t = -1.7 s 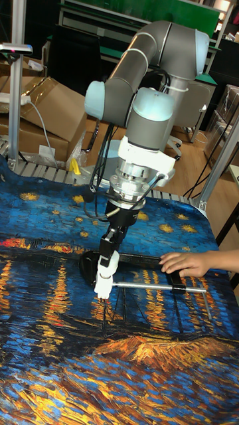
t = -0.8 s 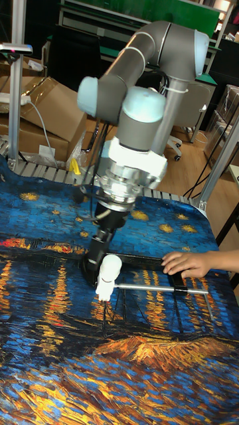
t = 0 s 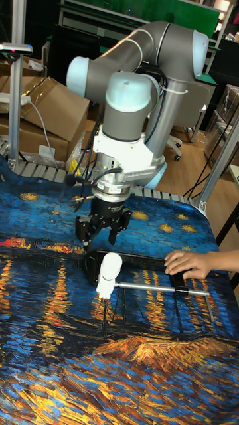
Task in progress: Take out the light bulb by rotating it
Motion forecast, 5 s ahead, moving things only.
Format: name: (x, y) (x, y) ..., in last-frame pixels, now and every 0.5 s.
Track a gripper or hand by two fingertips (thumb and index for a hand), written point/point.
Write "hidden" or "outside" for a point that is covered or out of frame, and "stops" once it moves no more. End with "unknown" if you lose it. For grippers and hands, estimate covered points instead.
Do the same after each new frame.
black two-finger gripper: (86, 251)/(112, 244) (93, 252)/(118, 248) (97, 255)/(122, 252) (99, 260)/(123, 259) (99, 263)/(122, 261) (100, 264)/(122, 263) (101, 264)/(123, 262) (102, 263)/(123, 261) (104, 262)/(124, 260) (105, 262)/(122, 257) (105, 263)/(120, 257)

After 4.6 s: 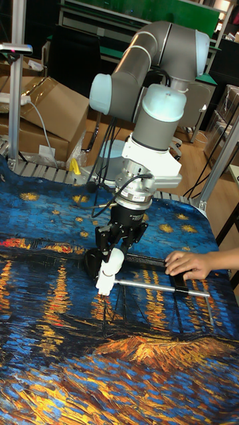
white light bulb: (113, 261) (112, 263) (110, 264) (110, 266) (112, 270) (113, 271) (114, 270) (114, 268) (113, 264) (112, 261) (112, 259)
white bulb socket: (106, 283) (105, 284) (105, 286) (105, 288) (107, 291) (108, 292) (108, 291) (108, 289) (107, 285) (106, 281) (106, 280)
black two-finger gripper: (105, 262)/(122, 257) (105, 263)/(119, 257) (105, 265)/(117, 256) (104, 268)/(115, 257) (105, 274)/(115, 261) (102, 273)/(114, 259) (97, 268)/(111, 253) (93, 263)/(110, 248) (96, 261)/(115, 252) (99, 259)/(121, 255) (102, 260)/(124, 258)

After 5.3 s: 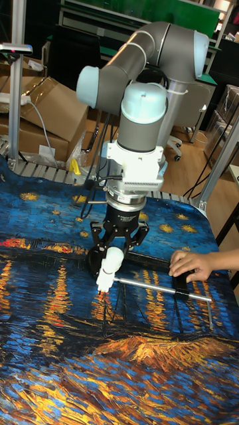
white light bulb: (113, 260) (113, 260) (113, 260) (115, 262) (116, 263) (114, 265) (112, 267) (110, 269) (113, 269) (115, 270) (113, 263)
white bulb socket: (106, 280) (106, 280) (106, 280) (107, 283) (108, 285) (108, 287) (107, 289) (106, 291) (108, 291) (109, 292) (108, 285)
black two-finger gripper: (103, 260)/(124, 259) (103, 260)/(124, 260) (103, 260)/(124, 261) (106, 261)/(126, 261) (108, 262)/(127, 260) (108, 265)/(123, 259) (107, 267)/(118, 258) (106, 269)/(116, 258) (97, 266)/(110, 254) (88, 264)/(105, 250) (88, 253)/(111, 245)
human hand: (186, 280)/(174, 276) (186, 280)/(174, 276) (186, 280)/(174, 276) (186, 280)/(173, 276) (185, 279)/(172, 276) (184, 278)/(171, 275) (183, 277)/(170, 275) (181, 277)/(168, 275) (184, 278)/(171, 276) (186, 279)/(173, 277) (188, 282)/(175, 277)

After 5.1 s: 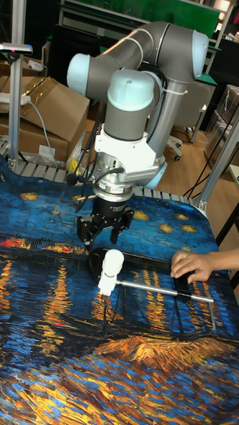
white light bulb: (113, 262) (113, 262) (113, 261) (112, 261) (112, 261) (112, 261) (114, 263) (115, 263) (113, 262) (113, 263) (114, 269)
white bulb socket: (107, 283) (107, 283) (107, 282) (107, 282) (106, 282) (106, 282) (108, 284) (108, 286) (107, 285) (107, 286) (109, 291)
black two-finger gripper: (89, 251)/(113, 243) (93, 253)/(116, 248) (97, 256)/(120, 253) (101, 259)/(124, 258) (101, 260)/(124, 260) (102, 261)/(124, 261) (105, 263)/(126, 262) (107, 263)/(125, 260) (107, 262)/(122, 257) (105, 263)/(118, 256) (100, 267)/(113, 257)
human hand: (188, 282)/(175, 277) (188, 282)/(175, 277) (188, 282)/(175, 277) (188, 282)/(175, 277) (188, 282)/(175, 277) (187, 281)/(174, 277) (187, 281)/(174, 277) (187, 280)/(174, 276) (185, 279)/(172, 276) stops

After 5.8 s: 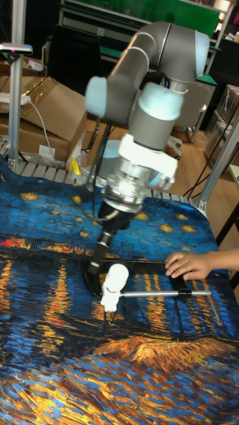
white light bulb: (117, 277) (117, 273) (116, 268) (116, 264) (116, 264) (116, 264) (116, 264) (116, 265) (115, 265) (117, 267) (119, 269)
white bulb socket: (111, 299) (111, 294) (110, 289) (110, 286) (110, 286) (110, 286) (110, 286) (109, 286) (109, 286) (110, 288) (112, 291)
black C-clamp: (147, 280) (148, 279) (150, 278) (151, 277) (151, 277) (151, 277) (151, 277) (150, 277) (150, 277) (150, 277) (151, 278)
black two-finger gripper: (92, 273)/(105, 260) (95, 265)/(110, 256) (98, 257)/(116, 252) (102, 251)/(121, 250) (107, 254)/(127, 253) (106, 258)/(128, 258) (105, 262)/(128, 262) (104, 262)/(127, 263) (104, 263)/(127, 264) (106, 265)/(129, 265) (108, 268)/(131, 267)
human hand: (184, 279)/(172, 277) (186, 281)/(174, 278) (189, 283)/(175, 278) (191, 285)/(177, 278) (191, 285)/(177, 278) (191, 285)/(177, 278) (191, 285)/(177, 278) (190, 285)/(176, 278) stops

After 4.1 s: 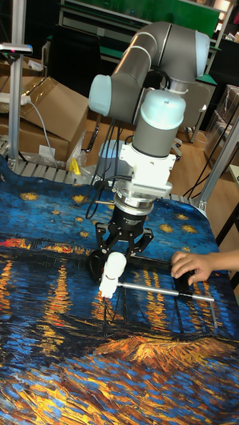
white light bulb: (115, 265) (117, 267) (120, 270) (121, 273) (122, 278) (122, 277) (121, 272) (120, 270) (120, 269) stops
white bulb socket: (109, 286) (111, 288) (112, 291) (114, 294) (115, 299) (115, 298) (113, 293) (113, 291) (112, 289) stops
black C-clamp: (150, 277) (150, 278) (151, 279) (151, 280) (152, 282) (152, 282) (152, 280) stops
black two-finger gripper: (104, 263)/(127, 264) (106, 266)/(129, 266) (109, 269)/(131, 267) (109, 271)/(130, 267) (106, 273)/(124, 266) (105, 270)/(124, 261) (106, 263)/(126, 256) (107, 265)/(128, 260) (108, 267)/(130, 264) (108, 268)/(131, 265) (108, 268)/(131, 267)

